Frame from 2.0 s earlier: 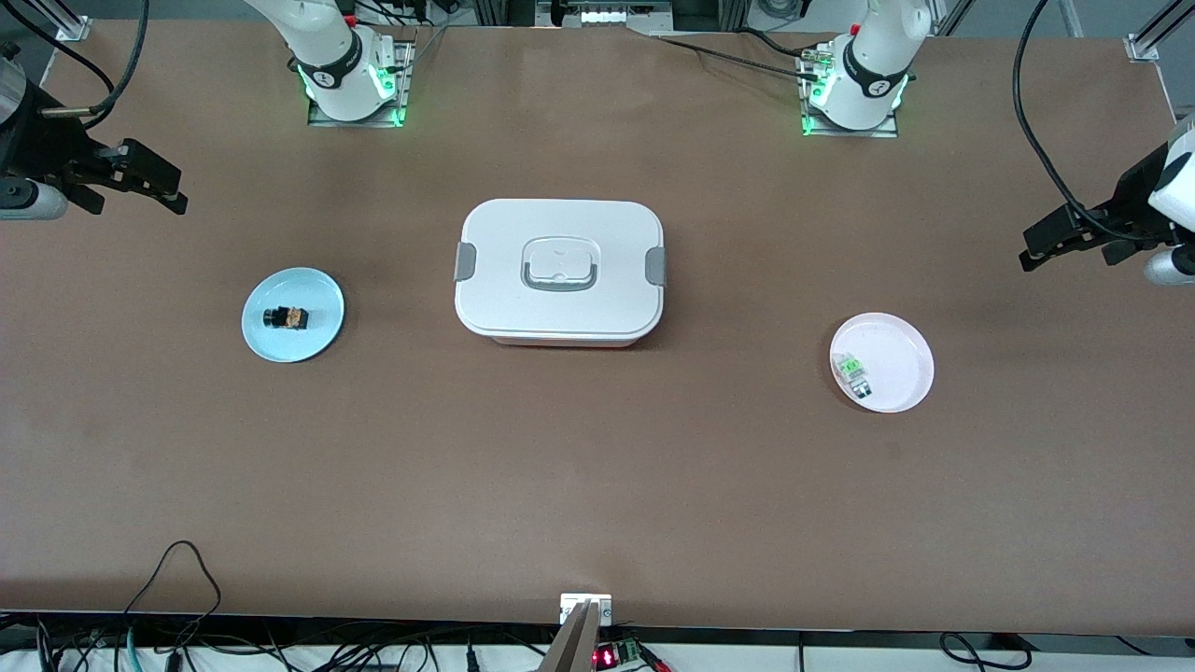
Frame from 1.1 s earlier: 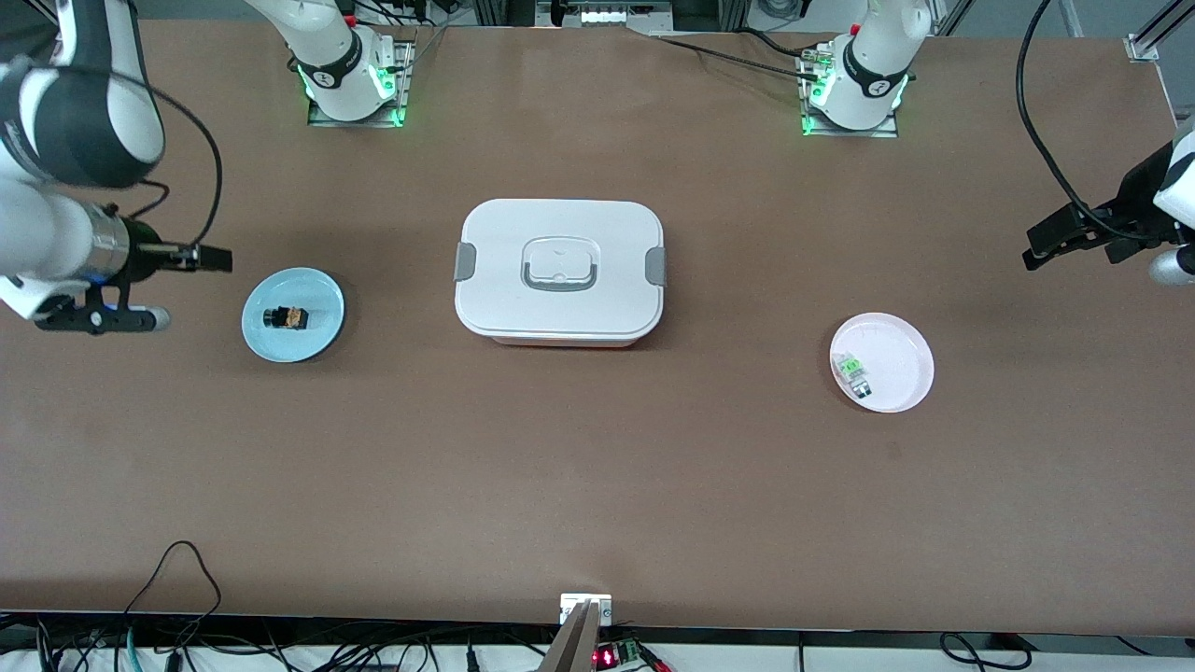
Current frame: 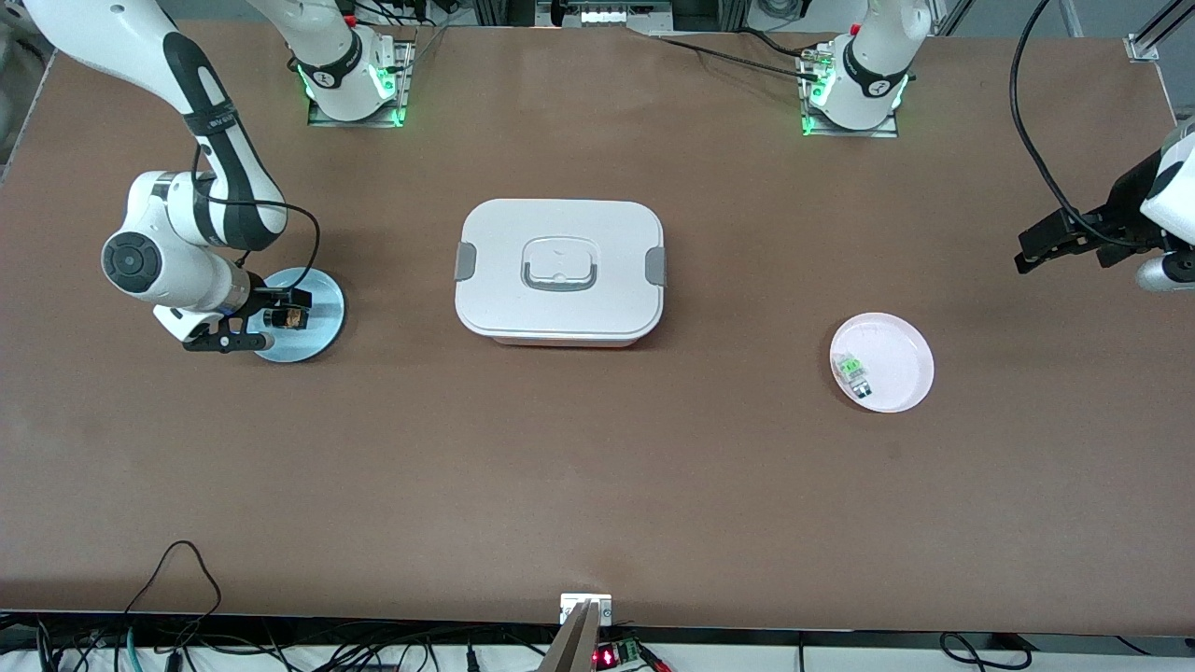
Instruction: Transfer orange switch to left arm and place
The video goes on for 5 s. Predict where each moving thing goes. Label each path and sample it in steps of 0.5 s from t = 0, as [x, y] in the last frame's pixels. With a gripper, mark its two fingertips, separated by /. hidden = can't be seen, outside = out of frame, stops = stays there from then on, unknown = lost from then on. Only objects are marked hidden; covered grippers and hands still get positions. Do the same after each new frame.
orange and black switch: [286, 317] [286, 317] [286, 317] [292, 322] [345, 316] [433, 296] [502, 268] [554, 233] [607, 197] [631, 181] [631, 181]
robot's left gripper: [1022, 265]/[1096, 261] [1019, 265]/[1093, 261] [1004, 267]/[1077, 265] [974, 265]/[1047, 266] [904, 247]/[963, 256] [810, 246]/[843, 255] [727, 265]/[751, 250] [672, 277]/[688, 246] [646, 259]/[662, 228] [640, 211]/[660, 183] [623, 186]/[641, 170]
robot's right gripper: [254, 306]/[303, 305] [256, 315]/[303, 312] [262, 315]/[298, 313] [273, 329]/[309, 321] [325, 343]/[360, 324] [413, 328]/[440, 293] [525, 277]/[547, 229] [593, 240]/[615, 186] [626, 214]/[650, 156] stops

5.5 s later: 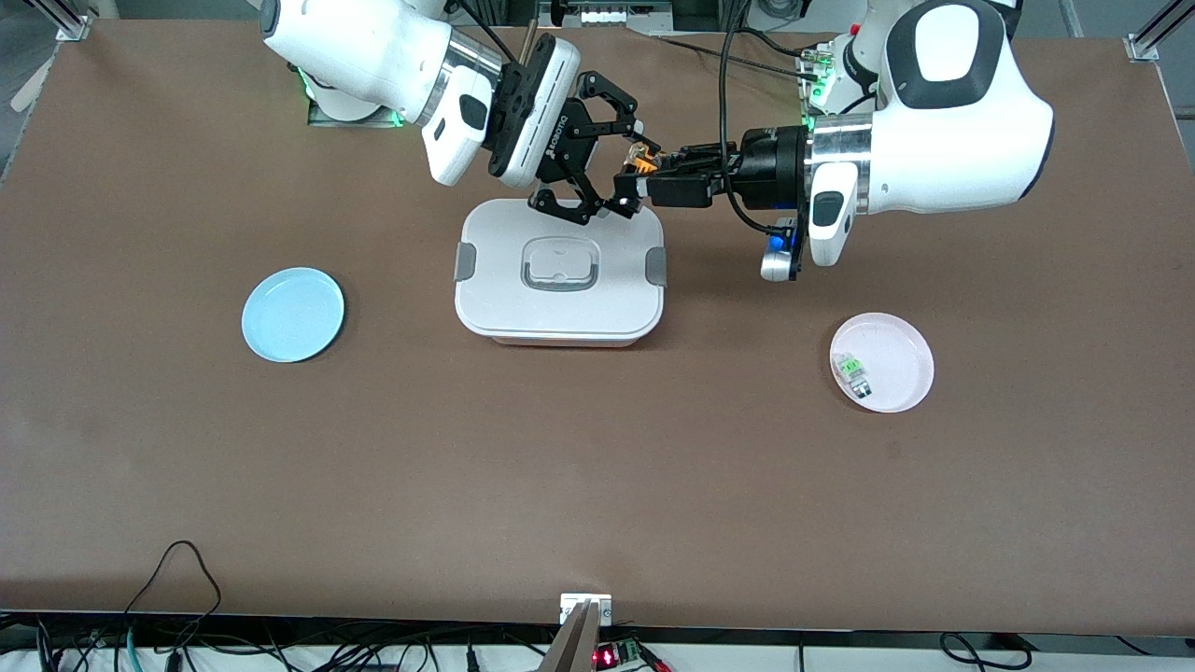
orange and black switch: [631, 181] [637, 182] [655, 194] [700, 221] [761, 245] [821, 269] [861, 302] [885, 341] [893, 361] stops
robot's left gripper: [626, 183]/[642, 169] [632, 182]/[648, 168] [668, 203]/[677, 190] [694, 211]/[701, 198] [741, 224]/[753, 214] [807, 252]/[828, 251] [864, 304]/[887, 307] [877, 336]/[898, 340] [884, 357]/[904, 361] [882, 357]/[920, 363] [918, 336]/[972, 346]
robot's right gripper: [630, 211]/[655, 154] [636, 210]/[661, 152] [622, 219]/[656, 142] [620, 219]/[655, 143] [521, 283]/[558, 218] [340, 339]/[384, 293] [249, 305]/[309, 277] [170, 262]/[238, 250] [156, 240]/[226, 240] [137, 234]/[208, 236] [128, 234]/[200, 236]

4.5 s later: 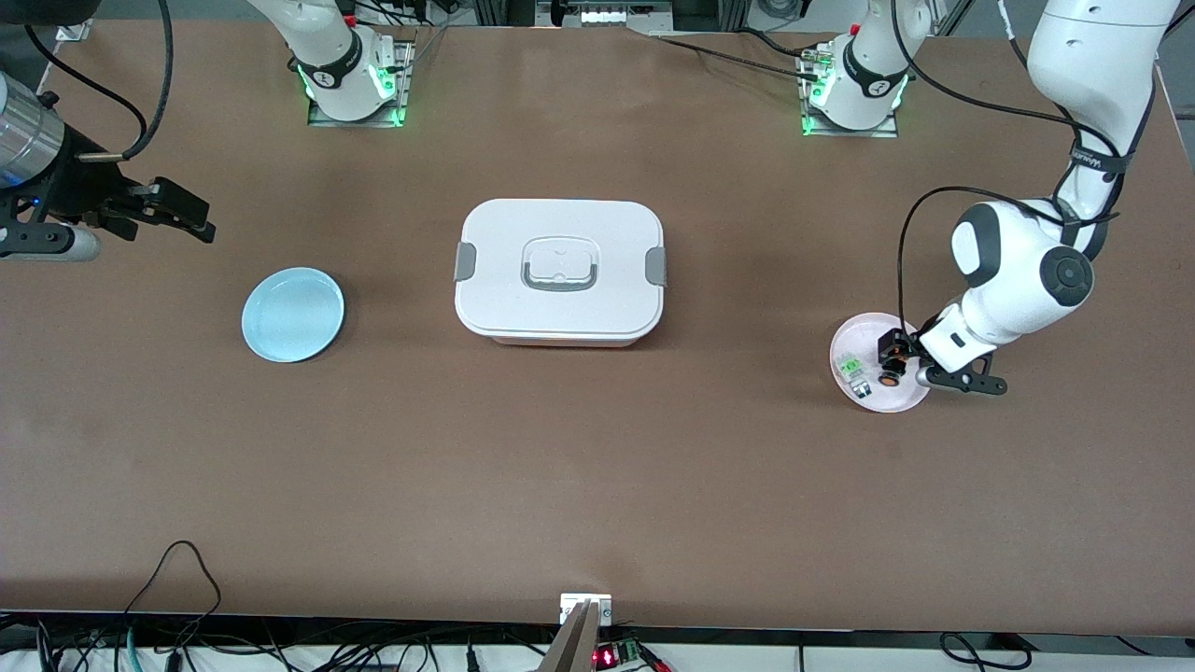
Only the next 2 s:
robot's left gripper: [881, 358]/[916, 364] [912, 339]/[966, 349] [1001, 256]/[1074, 273] [1011, 243]/[1091, 262] [1023, 246]/[1104, 263]
robot's right gripper: [138, 234]/[209, 236] [130, 234]/[202, 236] [116, 224]/[191, 227] [105, 217]/[181, 219] [98, 219]/[176, 223]

